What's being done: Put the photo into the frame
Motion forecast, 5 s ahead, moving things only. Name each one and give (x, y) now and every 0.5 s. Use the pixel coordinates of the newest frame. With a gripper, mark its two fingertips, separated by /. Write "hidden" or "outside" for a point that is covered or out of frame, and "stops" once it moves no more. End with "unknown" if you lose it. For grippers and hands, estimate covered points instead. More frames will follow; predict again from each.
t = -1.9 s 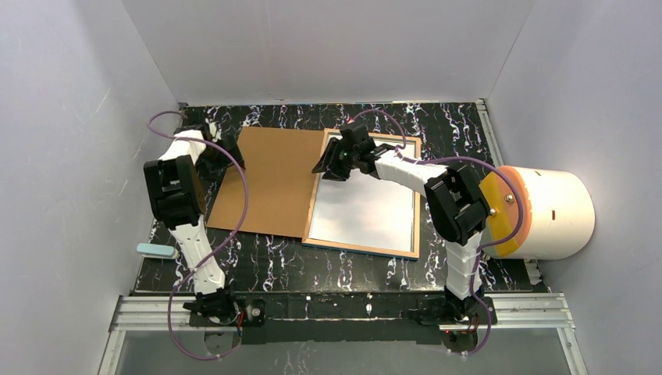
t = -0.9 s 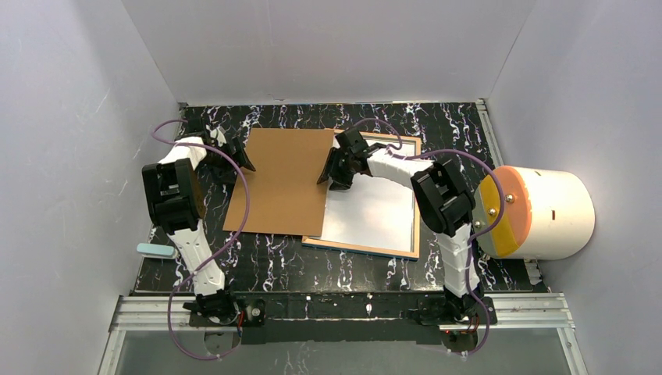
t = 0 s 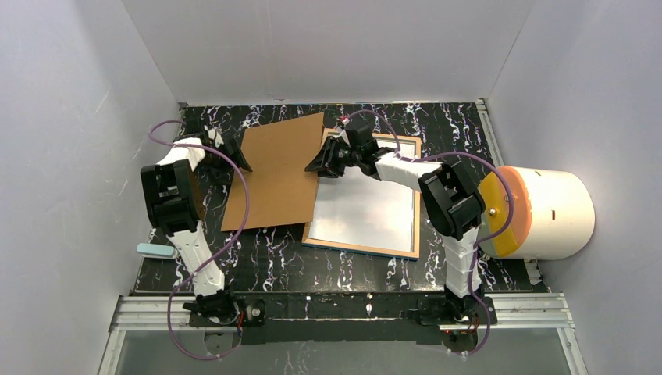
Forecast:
brown backing board: (275, 172) (273, 165) (274, 146) (280, 133) (276, 134) (275, 138) (272, 142) stops
robot's left gripper: (236, 183)/(253, 170) (235, 184)/(254, 170) (219, 162)/(239, 142) (230, 184)/(241, 156) (241, 182)/(244, 160) (233, 165)/(233, 161) (230, 151)/(230, 151) stops
robot's right gripper: (306, 169)/(312, 173) (305, 163)/(305, 164) (307, 138)/(307, 138) (311, 130)/(311, 130) (309, 130)/(309, 130) (305, 137)/(305, 137) (306, 144)/(308, 155) (324, 133)/(328, 151) (330, 134)/(344, 121) (307, 159)/(315, 136) (308, 158)/(314, 140)

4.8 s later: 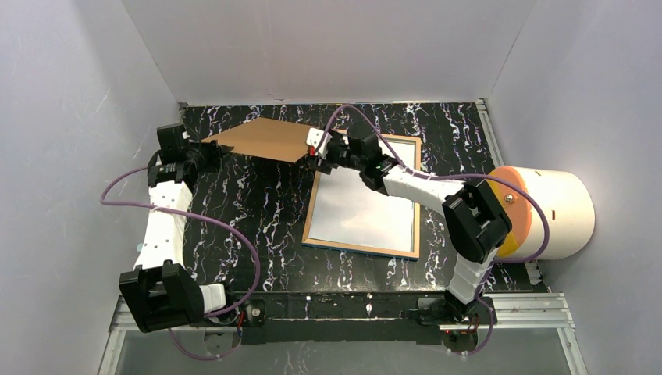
brown backing board: (269, 138) (269, 137) (269, 136) (268, 130) (268, 114) (277, 92) (309, 100) (335, 143) (343, 170) (363, 177) (371, 180)
robot's left gripper: (232, 147)/(232, 147) (232, 147)/(232, 147) (233, 143)/(233, 143) (232, 136)/(231, 131) (227, 111)/(223, 80) (223, 73)/(227, 48) (235, 87)/(242, 64) (263, 134)/(275, 112) (269, 167)/(285, 149) (287, 182)/(303, 170) (301, 188)/(315, 179)
robot's right gripper: (308, 159)/(314, 138) (307, 155)/(311, 142) (305, 141)/(306, 137) (304, 139)/(304, 139) (304, 128)/(305, 127) (306, 102)/(306, 102) (334, 96)/(334, 96) (363, 137)/(363, 137) (379, 147)/(379, 147) (405, 155)/(405, 155) (406, 154)/(406, 154)

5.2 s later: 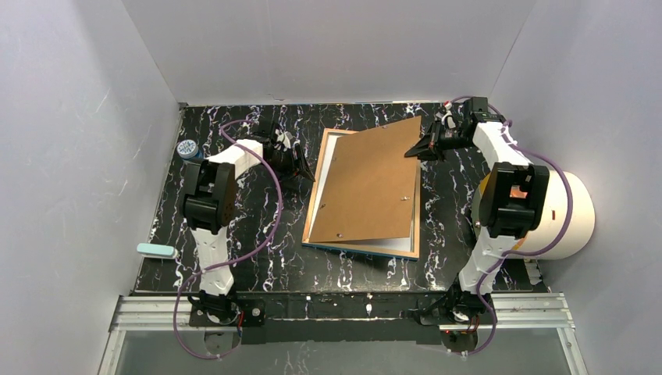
brown backing board: (371, 180) (371, 179) (371, 178) (370, 178) (368, 179) (368, 183) (367, 187) (366, 191) (361, 191) (342, 193) (334, 194)
wooden picture frame: (366, 192) (366, 192) (366, 192) (366, 192) (366, 192) (366, 192) (366, 192) (366, 192) (361, 192) (342, 194) (334, 195)
robot's left gripper: (303, 189)/(315, 180) (306, 190)/(318, 183) (310, 189)/(315, 186) (311, 189)/(316, 186) (311, 189)/(316, 186) (310, 189)/(317, 186) (310, 189)/(318, 185) (310, 189)/(320, 184) (310, 189)/(320, 184) (287, 195)/(297, 191) (270, 200)/(284, 192)
robot's right gripper: (406, 155)/(406, 155) (405, 153)/(405, 153) (404, 150)/(405, 150) (402, 153)/(402, 153) (400, 152)/(401, 155) (397, 154)/(406, 166) (402, 164)/(417, 176) (406, 165)/(422, 176) (405, 181)/(420, 190) (377, 183)/(392, 190) (381, 167)/(394, 174)

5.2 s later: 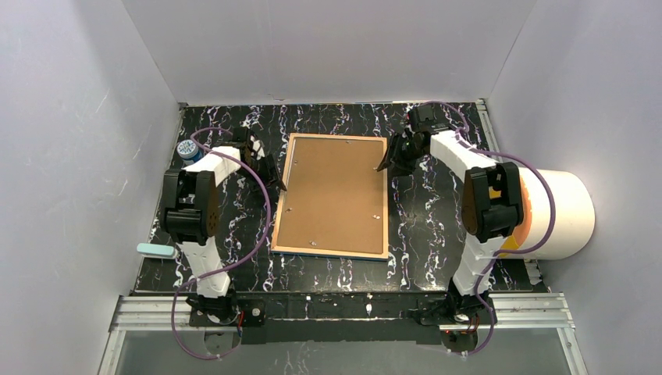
robot's right gripper: (379, 169)/(390, 175) (375, 176)/(386, 182) (369, 175)/(378, 181) (368, 173)/(378, 178) (346, 184)/(353, 186) (355, 216)/(362, 217) (363, 217)/(371, 217) (366, 216)/(374, 216) (367, 215)/(377, 215) stops

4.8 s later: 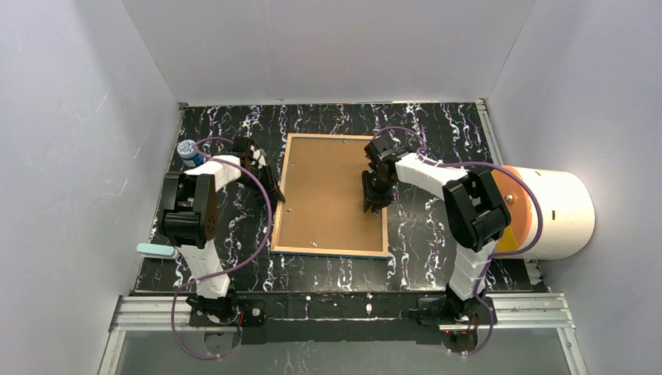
brown backing board: (333, 194) (333, 194) (335, 194) (337, 196) (337, 201) (336, 207) stops
wooden picture frame: (333, 194) (333, 194) (335, 194) (337, 197) (337, 201) (336, 207) stops
robot's left gripper: (281, 203)/(285, 200) (281, 203)/(285, 200) (282, 203)/(285, 200) (287, 204)/(290, 201) (287, 222)/(290, 219) (285, 227)/(288, 225) (272, 211)/(285, 202) (336, 199)/(345, 194) (367, 210)/(373, 208) stops
robot's right gripper: (365, 210)/(374, 211) (372, 212)/(378, 213) (371, 213)/(379, 214) (383, 212)/(389, 213) (388, 212)/(397, 214) (392, 217)/(401, 219) (387, 214)/(398, 216) (383, 212)/(397, 215) (385, 214)/(395, 215) stops

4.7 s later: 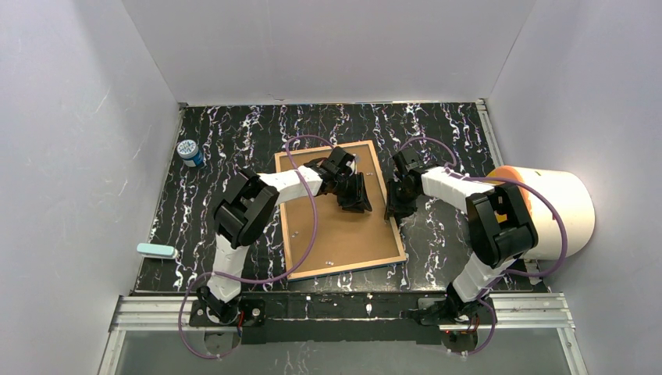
robot's left gripper: (365, 211)/(370, 210) (365, 212)/(370, 210) (365, 212)/(370, 210) (376, 206)/(382, 204) (377, 206)/(382, 204) (377, 206)/(382, 205) (377, 206)/(382, 205) (377, 207)/(381, 206) (377, 207)/(380, 206) (374, 205)/(379, 204) (357, 187)/(361, 186)
robot's right gripper: (386, 217)/(394, 218) (385, 217)/(395, 218) (386, 217)/(394, 218) (387, 217)/(394, 218) (386, 217)/(394, 218) (379, 217)/(396, 220) (387, 218)/(394, 219) (386, 217)/(395, 219) (387, 217)/(395, 219) (379, 194)/(393, 197) (380, 172)/(394, 175)

